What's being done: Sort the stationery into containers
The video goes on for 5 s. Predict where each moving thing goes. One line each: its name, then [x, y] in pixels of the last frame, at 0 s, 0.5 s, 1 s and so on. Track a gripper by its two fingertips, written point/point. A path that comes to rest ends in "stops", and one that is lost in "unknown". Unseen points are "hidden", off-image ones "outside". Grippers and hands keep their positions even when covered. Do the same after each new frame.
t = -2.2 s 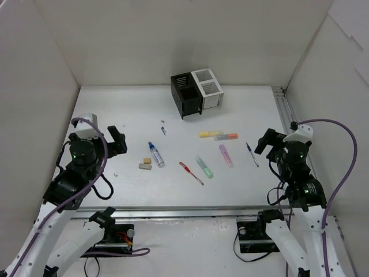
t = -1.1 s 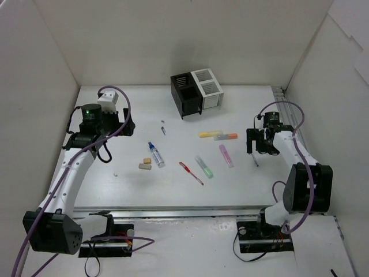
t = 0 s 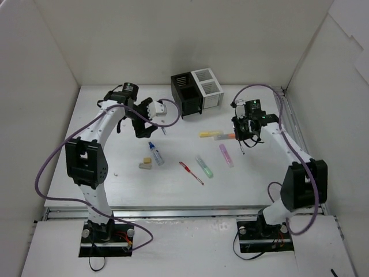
blue pen: [239, 141] [235, 139] [234, 143] [235, 143] [236, 143] [238, 142] [240, 142] [240, 143] [236, 151] [232, 159] [229, 164]
blue pen cap: [164, 131] hidden hidden hidden hidden hidden hidden hidden [184, 126] [185, 148] [175, 172]
robot's left gripper: [147, 119]/[150, 136] [156, 122]/[154, 138] [163, 123]/[160, 137] [168, 126]/[166, 135] [166, 129]/[165, 134] [166, 130]/[164, 135] [166, 132]/[165, 133] [168, 132]/[168, 133] [189, 113]/[190, 114] [186, 158]/[186, 158] [177, 171]/[178, 171]
robot's right gripper: [237, 138]/[238, 138] [231, 139]/[231, 139] [231, 140]/[231, 140] [232, 140]/[232, 140] [233, 140]/[233, 140] [235, 138]/[235, 138] [237, 138]/[237, 138] [237, 138]/[237, 137] [236, 150]/[236, 150] [230, 158]/[230, 158] [228, 161]/[228, 161]

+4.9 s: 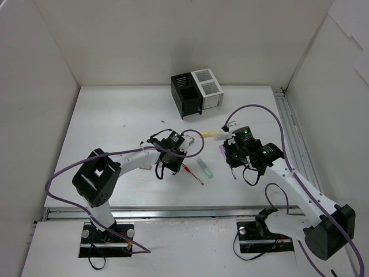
blue pen: [229, 164] [229, 164] [228, 163] [226, 154] hidden [203, 141] [192, 159] [190, 160] [189, 161] [190, 163] [190, 164]
robot's left gripper: [178, 170]/[179, 170] [174, 171]/[178, 173] [175, 172]/[176, 173] [175, 175]/[175, 175] [172, 162]/[172, 162] [176, 180]/[176, 181] [180, 176]/[180, 177] stops
robot's right gripper: [227, 161]/[228, 161] [227, 161]/[227, 161] [226, 160]/[226, 160] [224, 152]/[224, 152] [214, 120]/[214, 120] [201, 150]/[201, 150] [192, 157]/[192, 157] [191, 157]/[190, 157] [191, 158]/[191, 158] [191, 160]/[191, 160] [189, 162]/[189, 162]

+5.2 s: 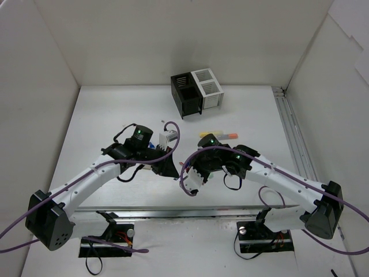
blue pen: [190, 164] [190, 164] [188, 164] [186, 170] [181, 176] [184, 150] [191, 90] [185, 66] [185, 75] hidden hidden
blue pen cap: [178, 177] [179, 175] [181, 172] [179, 179] [174, 187] [175, 155] [184, 81] [182, 53] [183, 63] hidden hidden
robot's left gripper: [179, 175]/[179, 176] [179, 175]/[180, 175] [182, 169]/[183, 169] [185, 168]/[185, 168] [200, 135]/[200, 135] [153, 116]/[169, 120] [112, 146]/[131, 138] [115, 151]/[133, 144] [119, 151]/[137, 144] stops
robot's right gripper: [189, 162]/[189, 162] [189, 162]/[189, 162] [189, 161]/[189, 161] [191, 162]/[190, 162] [180, 180]/[180, 179] [183, 157]/[183, 156] [191, 85]/[191, 84] [182, 62]/[182, 61] [180, 74]/[181, 74] [178, 80]/[185, 77] [173, 76]/[190, 65]

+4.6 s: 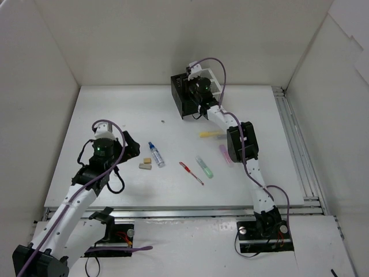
red pen: [191, 173] [191, 173] [191, 173] [191, 173] [188, 152] [182, 97] [180, 67] [182, 76] [183, 86] stops
robot's left gripper: [120, 151]/[138, 144] [118, 153]/[136, 147] [120, 158]/[138, 152] [118, 163]/[136, 156] [117, 164]/[136, 157] [119, 158]/[138, 152] [117, 152]/[136, 146] [120, 151]/[138, 145] [120, 150]/[138, 144] [125, 154]/[143, 149] [131, 155]/[151, 152]
robot's right gripper: [178, 79]/[185, 76] [176, 84]/[194, 72] [179, 166]/[192, 151] [182, 175]/[190, 167] [185, 169]/[185, 168] [185, 76]/[185, 76] [171, 59]/[172, 59] [181, 71]/[181, 71] [171, 68]/[185, 61] [192, 105]/[212, 97] [198, 163]/[215, 156]

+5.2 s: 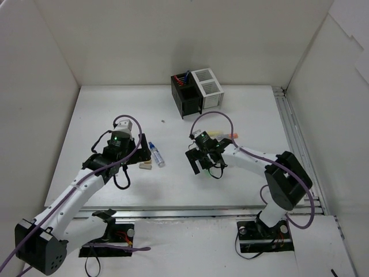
green highlighter: [204, 167] [202, 167] hidden hidden hidden hidden [183, 139] [183, 137] [184, 135] [185, 130] [197, 100]
robot's left gripper: [130, 156]/[150, 152] [131, 156]/[150, 153] [166, 151]/[179, 154] [180, 152]/[184, 154] [181, 149]/[182, 150] [175, 136]/[176, 136] [180, 139]/[180, 138] [179, 136]/[179, 136] [179, 133]/[179, 133] [179, 134]/[178, 130] [150, 118]/[163, 118]
robot's right gripper: [196, 170]/[211, 163] [201, 170]/[203, 169] [187, 165]/[189, 162] [184, 159]/[185, 156] [181, 156]/[185, 149] [191, 150]/[207, 141] [184, 142]/[193, 134] [183, 138]/[190, 133] [183, 140]/[188, 137] [186, 136]/[187, 135] [200, 100]/[203, 99]

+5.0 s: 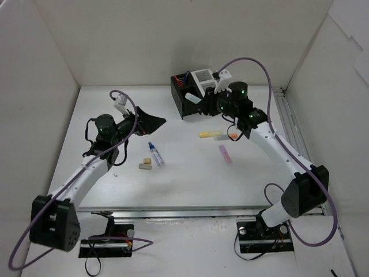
green highlighter: [197, 101] [197, 88] hidden hidden hidden hidden hidden hidden hidden hidden hidden
yellow highlighter: [211, 134] [211, 134] [211, 134] [211, 134] [211, 134] [211, 134] [211, 134] [209, 132] [187, 101] [183, 81] [187, 89]
robot's left gripper: [156, 120]/[165, 120] [121, 135]/[140, 130] [123, 144]/[142, 139] [123, 144]/[142, 140] [125, 145]/[144, 142] [126, 152]/[145, 149] [122, 156]/[142, 152] [119, 156]/[139, 152] [118, 155]/[138, 151] [119, 151]/[140, 148] [121, 150]/[141, 147]
robot's right gripper: [198, 104]/[201, 103] [201, 91]/[203, 89] [193, 99]/[195, 97] [184, 97]/[194, 87] [197, 112]/[208, 95] [204, 134]/[206, 116] [205, 138]/[206, 127] [203, 134]/[203, 132] [182, 107]/[182, 104] [175, 73]/[178, 71] [179, 87]/[189, 82]

